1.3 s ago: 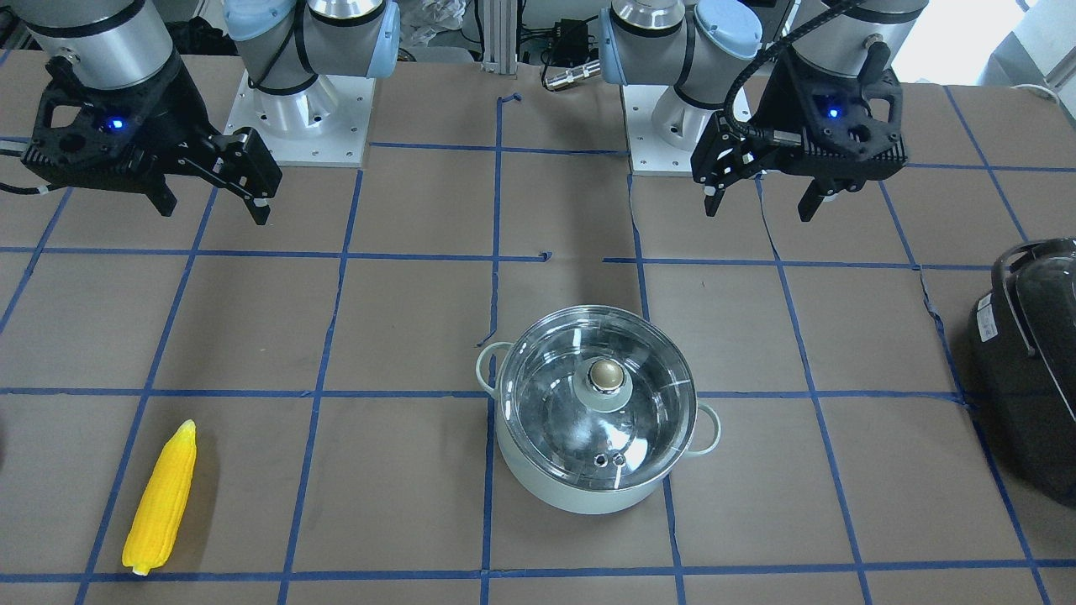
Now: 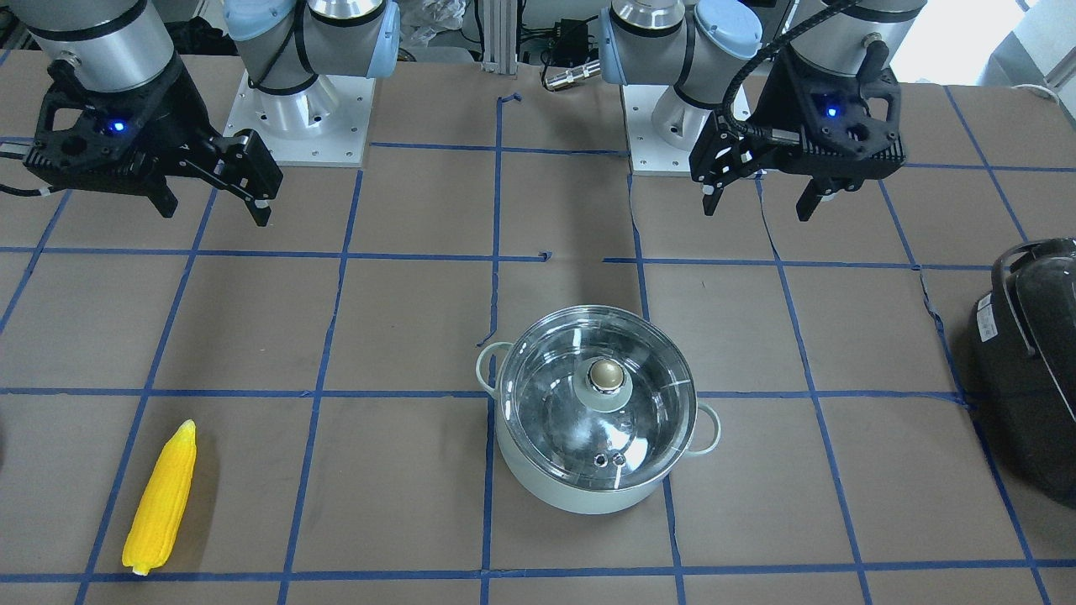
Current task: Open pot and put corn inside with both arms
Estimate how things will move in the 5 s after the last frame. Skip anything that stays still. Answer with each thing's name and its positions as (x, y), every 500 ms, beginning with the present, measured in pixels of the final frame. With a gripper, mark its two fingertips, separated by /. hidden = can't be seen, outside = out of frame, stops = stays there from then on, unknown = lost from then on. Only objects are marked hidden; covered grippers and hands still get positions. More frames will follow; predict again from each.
glass pot lid: (599, 395) (599, 395) (599, 395) (599, 395) (599, 395) (599, 395) (599, 395) (599, 395) (598, 394) (597, 392) (640, 383)
robot's left gripper: (795, 218)/(709, 213) (793, 220)/(708, 214) (794, 219)/(709, 214) (793, 218)/(708, 213) (795, 223)/(709, 223) (731, 285)/(648, 288) (651, 355)/(574, 362) (635, 378)/(566, 386) (626, 378)/(568, 385) (616, 381)/(577, 385) (641, 359)/(602, 364)
robot's right gripper: (264, 222)/(178, 213) (264, 222)/(177, 214) (263, 222)/(177, 214) (264, 222)/(177, 214) (263, 222)/(177, 214) (260, 225)/(174, 215) (234, 250)/(152, 238) (186, 367)/(108, 355) (178, 445)/(104, 438) (186, 486)/(116, 481) (193, 491)/(127, 486)

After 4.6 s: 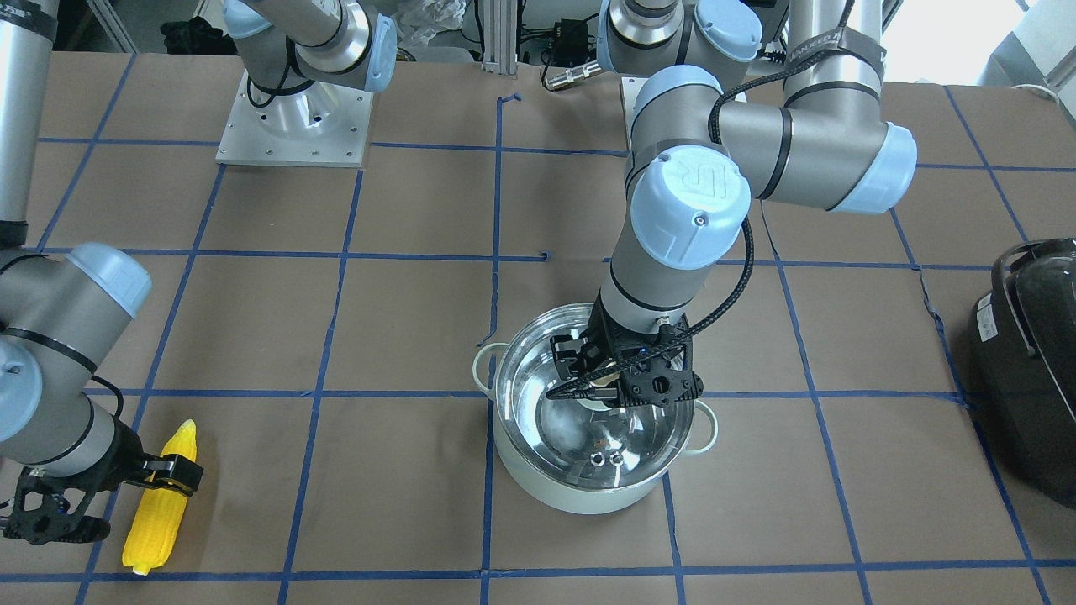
glass pot lid: (597, 392) (651, 381) (742, 389) (839, 399) (839, 399) (835, 398) (832, 398) (830, 398) stops
yellow corn cob: (161, 499) (160, 499) (198, 490) (241, 480) (434, 427) (503, 416) (540, 415) (577, 414) (587, 413) stops
robot's left gripper: (617, 379)/(579, 383) (662, 357)/(622, 362) (813, 367)/(775, 373) (872, 384)/(838, 387) (858, 388)/(828, 389) (859, 387)/(830, 388) (854, 387)/(826, 390) (852, 388)/(823, 390) (849, 388)/(821, 389) (845, 388)/(817, 390) (849, 388)/(805, 389)
robot's right gripper: (188, 489)/(118, 483) (193, 492)/(129, 487) (175, 491)/(144, 490) (248, 473)/(211, 473) (449, 411)/(419, 411) (576, 390)/(549, 390) (604, 388)/(577, 390) (613, 375)/(543, 381) (517, 371)/(435, 369) (330, 331)/(243, 319) (275, 246)/(188, 237)

